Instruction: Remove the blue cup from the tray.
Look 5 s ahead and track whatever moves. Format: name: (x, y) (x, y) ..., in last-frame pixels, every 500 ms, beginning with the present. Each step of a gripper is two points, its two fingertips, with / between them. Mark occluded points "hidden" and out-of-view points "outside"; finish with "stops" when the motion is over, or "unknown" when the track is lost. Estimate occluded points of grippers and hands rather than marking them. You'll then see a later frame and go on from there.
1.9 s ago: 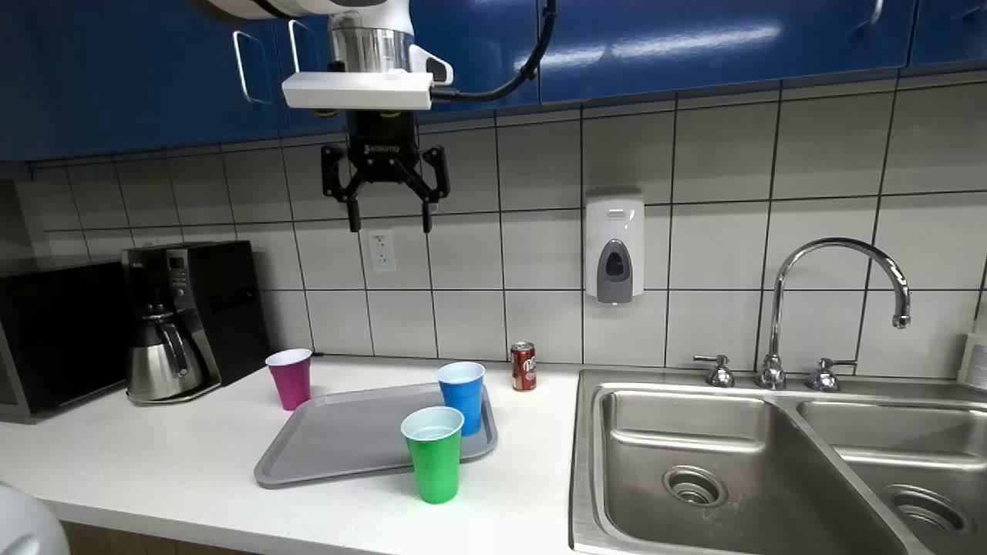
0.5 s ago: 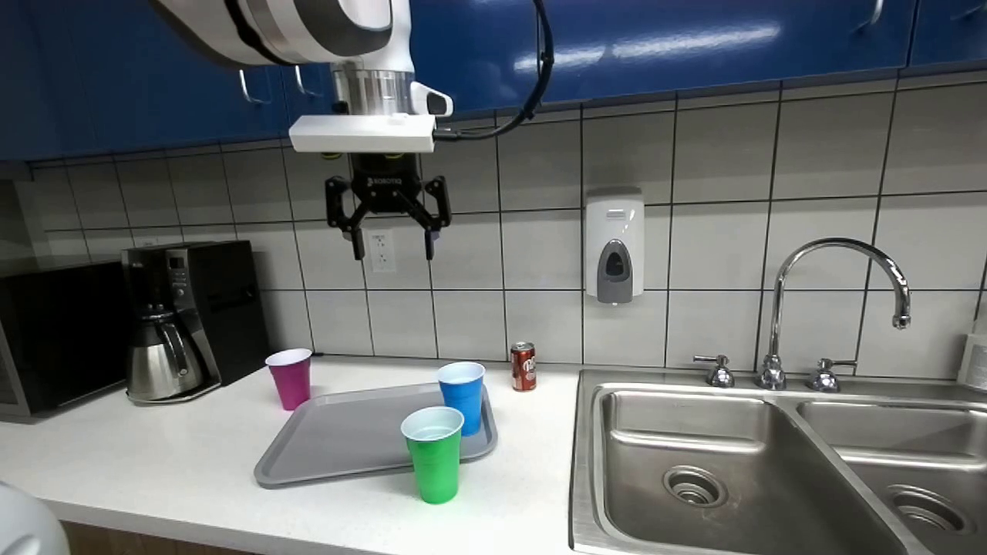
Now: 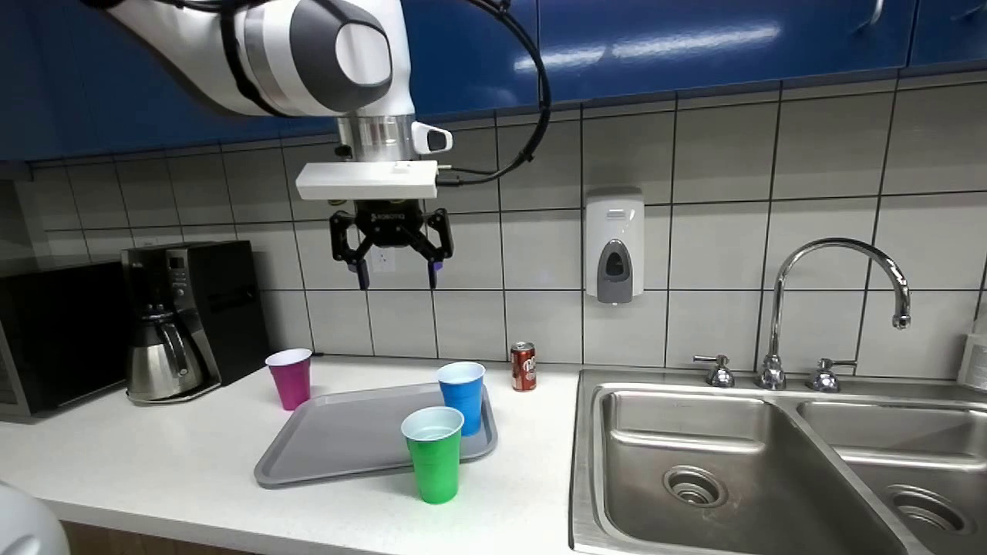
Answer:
gripper: (433, 285)/(370, 289) (443, 301)/(384, 307) (452, 319)/(396, 325) (455, 334)/(403, 340) (457, 340)/(408, 345) (460, 347)/(414, 353) (461, 359)/(417, 364) (462, 369)/(418, 374) (463, 377)/(420, 381) (454, 382)/(430, 385) (447, 381)/(445, 381)

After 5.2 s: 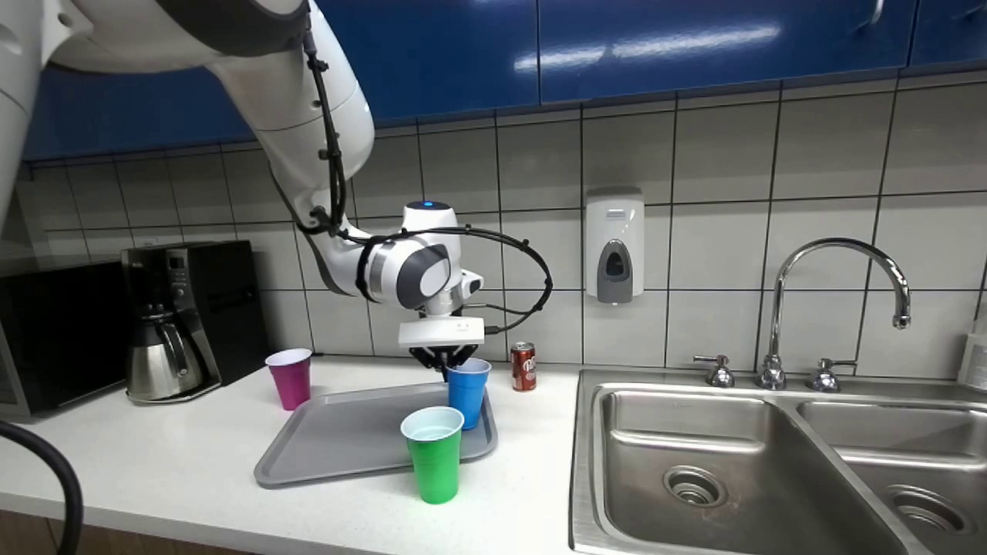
blue plastic cup: (467, 392) (469, 378) (472, 358) (498, 360) (521, 364) (532, 381) (537, 400) (538, 408) stops
gripper: (449, 380)/(447, 380) (451, 366)/(449, 366) (454, 347)/(453, 347) (477, 345)/(475, 345) (503, 352)/(501, 352) (514, 368)/(512, 369) (518, 388)/(515, 388) (518, 399)/(516, 399) (527, 398)/(510, 400) (543, 386)/(500, 392) (547, 361)/(499, 369)

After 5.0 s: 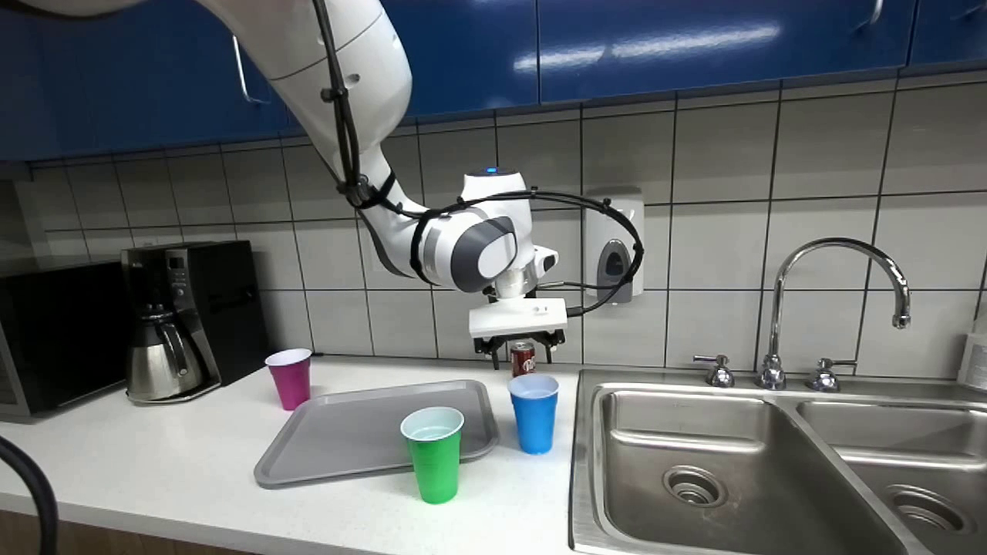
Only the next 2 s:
gripper: (547, 361)/(499, 369) (535, 346)/(486, 354) (503, 342)/(452, 352) (472, 343)/(419, 354) (460, 342)/(405, 354)

